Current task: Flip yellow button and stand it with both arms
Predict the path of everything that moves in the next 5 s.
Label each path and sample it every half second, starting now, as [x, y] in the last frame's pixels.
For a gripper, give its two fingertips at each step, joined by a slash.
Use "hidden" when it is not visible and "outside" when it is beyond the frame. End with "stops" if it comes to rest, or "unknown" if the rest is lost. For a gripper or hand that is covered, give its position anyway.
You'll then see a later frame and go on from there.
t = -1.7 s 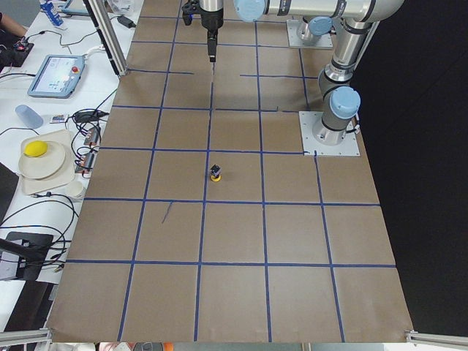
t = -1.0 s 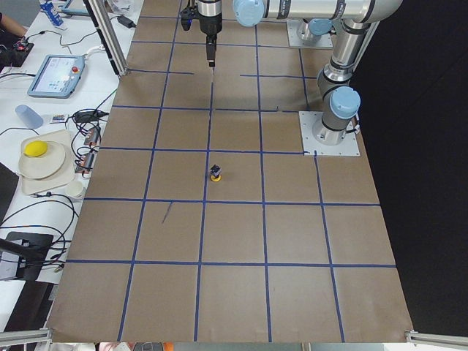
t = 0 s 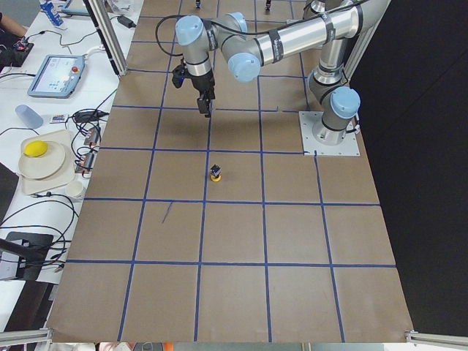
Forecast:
yellow push button with black body: [215, 173] [215, 173] [215, 173] [215, 173] [214, 172] [211, 167] [208, 160] [208, 117] [208, 74] hidden hidden
black two-finger gripper: [205, 116]/[210, 106] [205, 157]/[213, 145] [208, 175]/[218, 163] [210, 177]/[220, 166] [209, 175]/[217, 166] [208, 168]/[214, 162] [206, 160]/[211, 155] [206, 117]/[210, 112] [206, 74]/[210, 70] [209, 51]/[213, 47] [213, 34]/[217, 30]

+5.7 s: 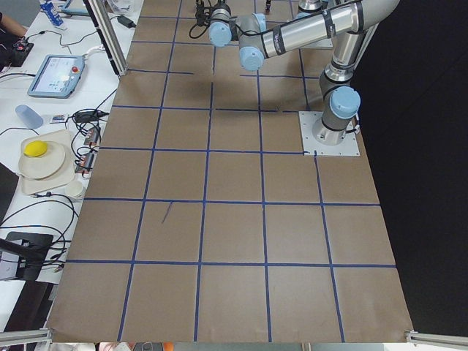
black two-finger gripper: [219, 10]/[222, 7] [220, 12]/[223, 9] [220, 12]/[223, 10] [220, 12]/[223, 10] [220, 12]/[223, 9] [220, 13]/[223, 9] [219, 14]/[224, 8] [219, 30]/[223, 23] [219, 50]/[222, 43] [219, 71]/[221, 63] [220, 84]/[221, 75]

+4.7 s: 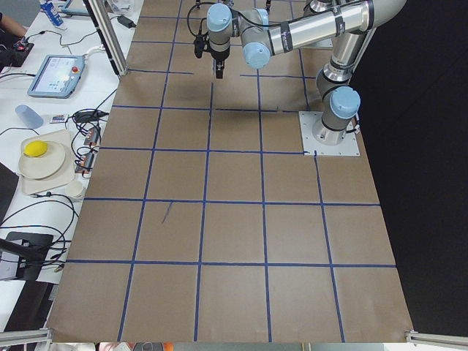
black two-finger gripper: [219, 78]/[220, 70] [221, 87]/[221, 78] [221, 78]/[221, 70] [220, 67]/[221, 59] [220, 56]/[221, 49] [219, 57]/[220, 50] [218, 58]/[218, 51] stops

